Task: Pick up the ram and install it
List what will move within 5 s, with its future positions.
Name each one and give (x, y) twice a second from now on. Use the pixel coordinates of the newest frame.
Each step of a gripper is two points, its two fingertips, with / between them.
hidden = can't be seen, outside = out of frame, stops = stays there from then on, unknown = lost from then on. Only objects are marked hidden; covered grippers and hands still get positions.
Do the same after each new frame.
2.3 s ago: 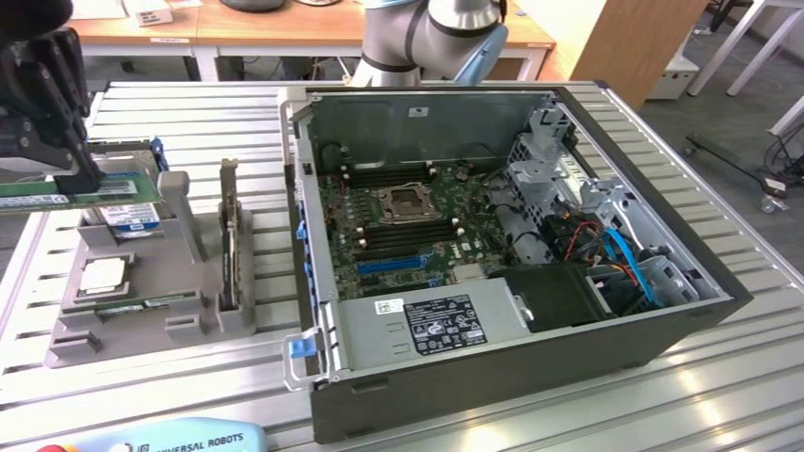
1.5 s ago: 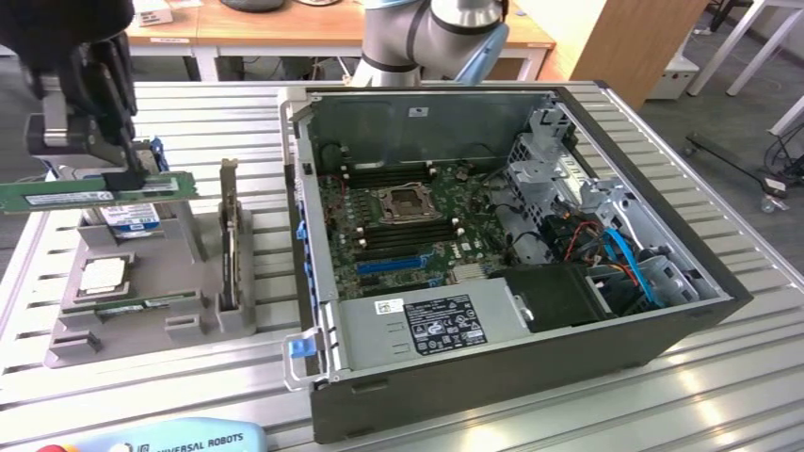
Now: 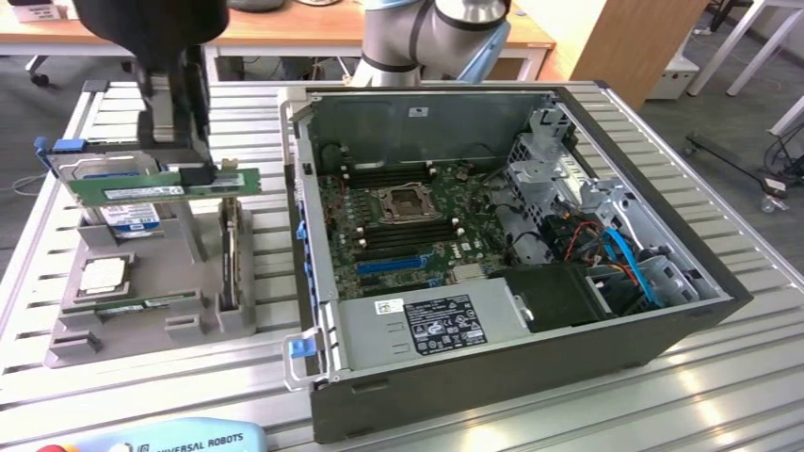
green RAM stick: (166, 187) (193, 185) (220, 184) (249, 182) (278, 180) (303, 179) (328, 177) (353, 177) (377, 175) (404, 174) (425, 173)
gripper: (202, 178)/(202, 179) (229, 176)/(229, 178) (255, 175)/(255, 176) (283, 173)/(283, 175) (310, 172)/(310, 173) (334, 170)/(334, 172) (357, 169)/(357, 171) (381, 168)/(382, 170) (405, 167)/(405, 168) (428, 165)/(428, 167) (449, 164)/(450, 165)

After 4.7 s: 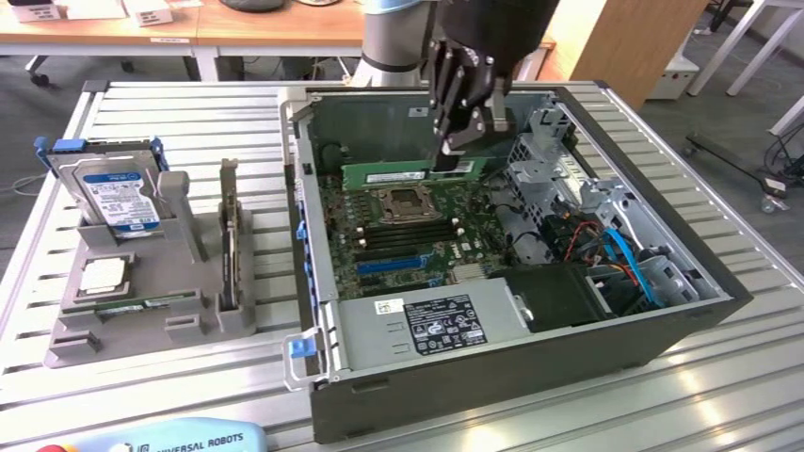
green RAM stick: (415, 173) (432, 172) (442, 172) (447, 171) (446, 167) (443, 161) (438, 153) (434, 147) (430, 142) (427, 137) (423, 132)
gripper: (436, 165)/(437, 166) (457, 164)/(458, 165) (471, 163)/(472, 164) (472, 162)/(473, 164) (470, 159)/(471, 160) (466, 153)/(467, 154) (462, 146)/(463, 147) (458, 139)/(458, 140) (454, 133)/(455, 134) (450, 127)/(451, 128) (447, 122)/(448, 123)

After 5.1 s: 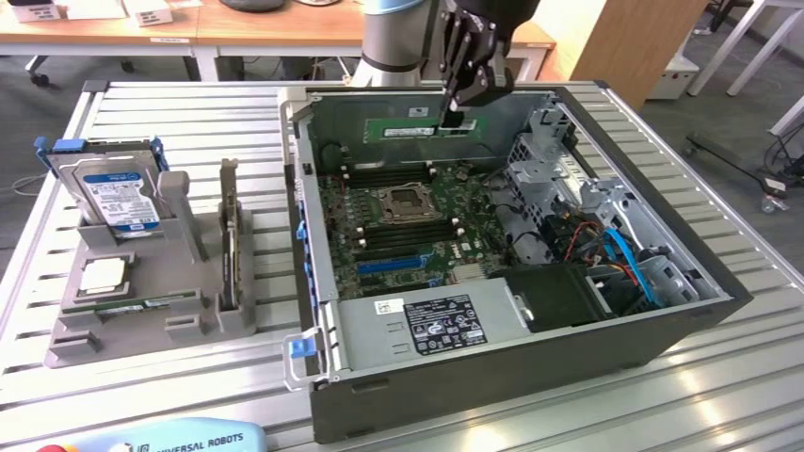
green RAM stick: (422, 131) (421, 135) (421, 139) (420, 144) (420, 146) (423, 147) (432, 146) (434, 147) stops
gripper: (447, 121)/(447, 122) (445, 122)/(446, 123) (444, 129)/(444, 130) (442, 135)/(443, 136) (442, 138)/(442, 139) (442, 138)/(443, 139) (452, 138)/(453, 139) (461, 137)/(462, 138) stops

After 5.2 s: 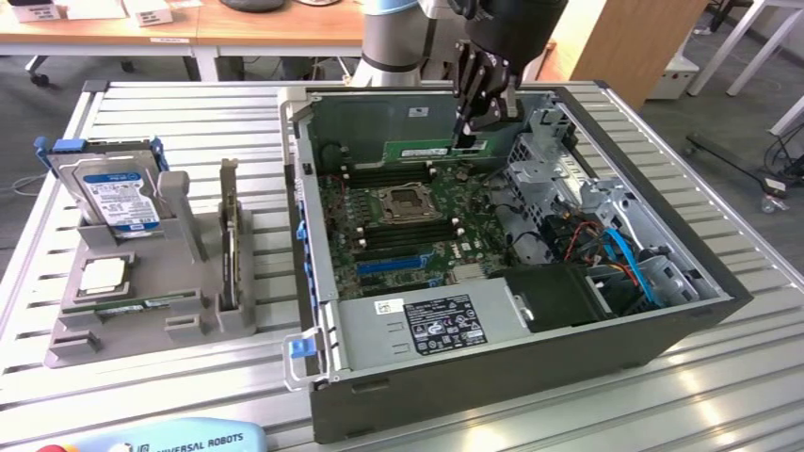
green RAM stick: (437, 151) (437, 151) (437, 151) (437, 152) (436, 156) (435, 161) (434, 166) (434, 172) (433, 176) (432, 180) (432, 184)
gripper: (460, 143)/(460, 144) (460, 143)/(460, 144) (460, 143)/(460, 144) (460, 143)/(460, 144) (458, 148)/(459, 149) (456, 154)/(457, 156) (455, 160)/(455, 161) (453, 165)/(453, 167) (452, 170)/(452, 171) (450, 174)/(451, 175) (449, 178)/(450, 179)

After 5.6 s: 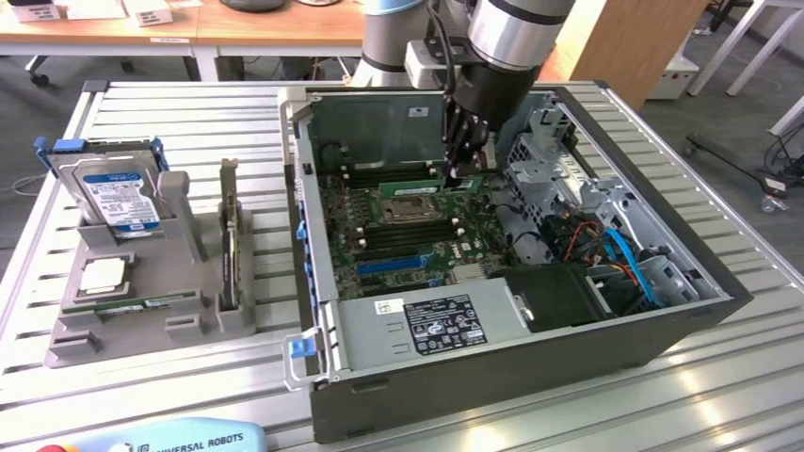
green RAM stick: (431, 188) (431, 192) (430, 195) (429, 198) (428, 202) (426, 206) (424, 209) (422, 214) stops
gripper: (448, 183)/(448, 184) (447, 186)/(448, 187) (446, 189)/(447, 190) (445, 193)/(446, 194) (444, 196)/(445, 197) (443, 200)/(444, 201) (442, 202)/(443, 204) (440, 211)/(440, 212) stops

